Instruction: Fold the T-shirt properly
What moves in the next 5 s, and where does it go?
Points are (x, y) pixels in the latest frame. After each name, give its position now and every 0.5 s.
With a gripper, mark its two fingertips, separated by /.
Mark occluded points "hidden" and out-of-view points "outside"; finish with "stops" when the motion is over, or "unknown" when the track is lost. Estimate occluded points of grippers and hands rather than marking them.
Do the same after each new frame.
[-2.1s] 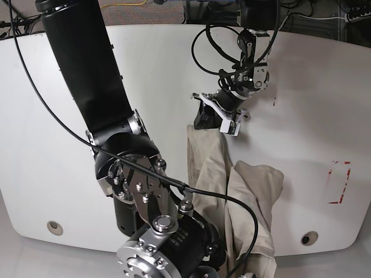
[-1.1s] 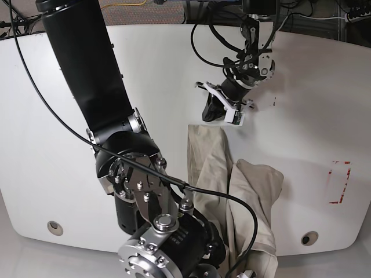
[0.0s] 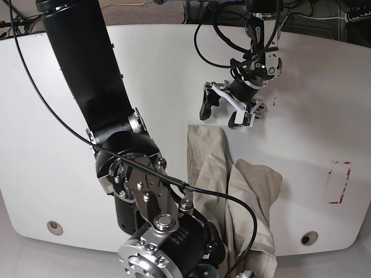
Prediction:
beige T-shirt: (233, 207) (232, 206) (229, 207) (225, 208) (215, 209) (218, 207) (223, 227) (224, 232) (224, 214) (210, 173) (197, 168)
robot's left gripper: (230, 130)/(206, 123) (224, 143)/(201, 138) (209, 138)/(208, 137) (210, 136)/(209, 136) (247, 154)/(246, 154) (297, 169)/(296, 169) (348, 202)/(347, 202) outside outside/(370, 189) (351, 124)/(351, 124) (344, 107)/(344, 107)
robot's right gripper: outside outside outside outside outside outside outside outside (80, 271)/(78, 272) (78, 182)/(77, 183) (82, 142)/(81, 142)

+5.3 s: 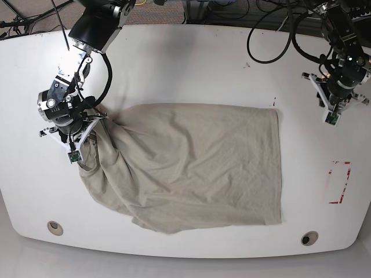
beige T-shirt: (190, 166) (190, 166) (190, 166) (190, 166) (191, 161) (196, 142) (195, 124) (204, 120) stops
robot's left gripper: (328, 108)/(327, 107) (305, 118)/(280, 110) (286, 127)/(263, 121) (267, 127)/(258, 125) (264, 120)/(263, 120) (289, 103)/(288, 103) (305, 80)/(304, 80) (323, 75)/(321, 75) (342, 78)/(320, 67) (346, 98)/(324, 88) (359, 108)/(335, 101)
robot's right gripper: (83, 142)/(82, 142) (83, 149)/(82, 150) (83, 151)/(81, 151) (83, 151)/(81, 151) (83, 150)/(82, 151) (70, 127)/(69, 127) (72, 90)/(71, 90) (83, 88)/(69, 87) (86, 113)/(60, 110) (93, 154)/(69, 152) (102, 166)/(82, 162)

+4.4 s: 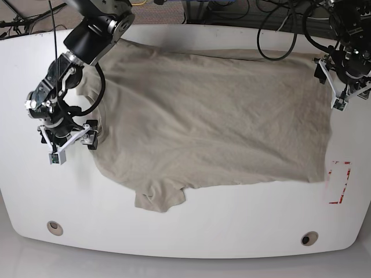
beige T-shirt: (204, 119) (204, 119) (204, 119) (204, 119) (204, 119) (204, 119) (204, 119) (204, 119) (204, 119) (204, 120) (202, 129)
robot's left gripper: (346, 96)/(323, 86) (360, 108)/(337, 101) (360, 112)/(336, 104) (365, 133)/(341, 128) (358, 150)/(336, 149) (342, 157)/(319, 159) (338, 156)/(317, 161) (324, 162)/(303, 166) (303, 165)/(292, 167) (300, 163)/(300, 163) (310, 163)/(309, 163)
robot's right gripper: (91, 149)/(66, 147) (101, 165)/(80, 162) (111, 167)/(91, 163) (113, 165)/(101, 163) (112, 162)/(111, 162) (111, 161)/(111, 161) (111, 160)/(111, 160) (111, 160)/(111, 160) (111, 160)/(110, 160) (110, 162)/(109, 162) (97, 168)/(96, 168)

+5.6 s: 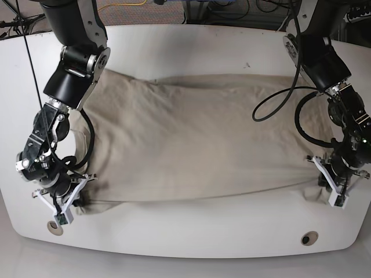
beige T-shirt: (200, 139) (206, 185) (211, 230) (210, 252) (200, 219) (191, 175) (190, 162) (197, 145) (197, 135) (200, 125) (203, 120)
robot's left gripper: (321, 186)/(320, 185) (356, 234)/(355, 234) outside outside (343, 249)/(342, 248) (318, 172)/(317, 172) (310, 131)/(309, 131) (316, 111)/(316, 111) (324, 106)/(318, 102) (339, 99)/(319, 88) (357, 105)/(336, 93)
robot's right gripper: (81, 200)/(80, 201) (65, 253)/(65, 253) outside outside (46, 242)/(45, 242) (62, 168)/(62, 168) (68, 136)/(67, 136) (80, 104)/(79, 104) (83, 86)/(83, 86) (91, 71)/(68, 77) (88, 72)/(61, 77)

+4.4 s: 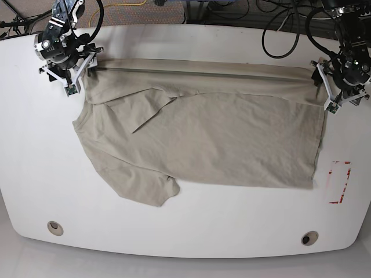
beige T-shirt: (199, 126) (203, 120) (203, 120) (203, 120) (202, 120) (200, 118) (200, 110) (202, 101) (205, 101) stops
robot's left gripper: (336, 102)/(318, 92) (352, 101)/(331, 89) (352, 113)/(330, 102) (348, 100)/(326, 90) (343, 81)/(322, 72) (342, 82)/(321, 73) (344, 72)/(324, 62) (345, 60)/(325, 48) (360, 76)/(339, 64) (370, 101)/(348, 90) outside/(350, 110)
robot's right gripper: (90, 74)/(74, 77) (91, 71)/(63, 77) (87, 70)/(62, 74) (92, 71)/(67, 74) (105, 77)/(85, 81) (90, 71)/(78, 73) (86, 58)/(76, 60) (87, 55)/(70, 59) (80, 80)/(59, 85) (77, 95)/(55, 99) (84, 149)/(65, 148)

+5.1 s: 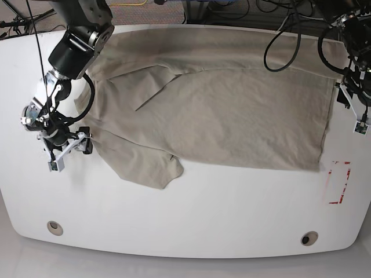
beige T-shirt: (206, 101) (206, 101) (206, 101) (206, 101) (206, 101) (206, 101) (206, 103) (205, 105) (205, 115) (204, 107) (204, 97)
robot's left gripper: outside/(351, 111) (370, 119)/(348, 111) (370, 135)/(347, 127) (363, 144)/(340, 137) (344, 160)/(319, 155) (326, 160)/(303, 160) (319, 164)/(298, 165) (306, 164)/(306, 164) (316, 175)/(315, 175) (321, 164)/(320, 164) (317, 140)/(316, 139)
robot's right gripper: (86, 152)/(68, 151) (107, 152)/(90, 152) (117, 153)/(102, 153) (114, 152)/(112, 152) (117, 153)/(115, 153) (117, 153)/(115, 153) (116, 153)/(115, 153) (116, 156)/(114, 157) (105, 166)/(104, 166) (97, 160)/(95, 161) (93, 136)/(91, 137)

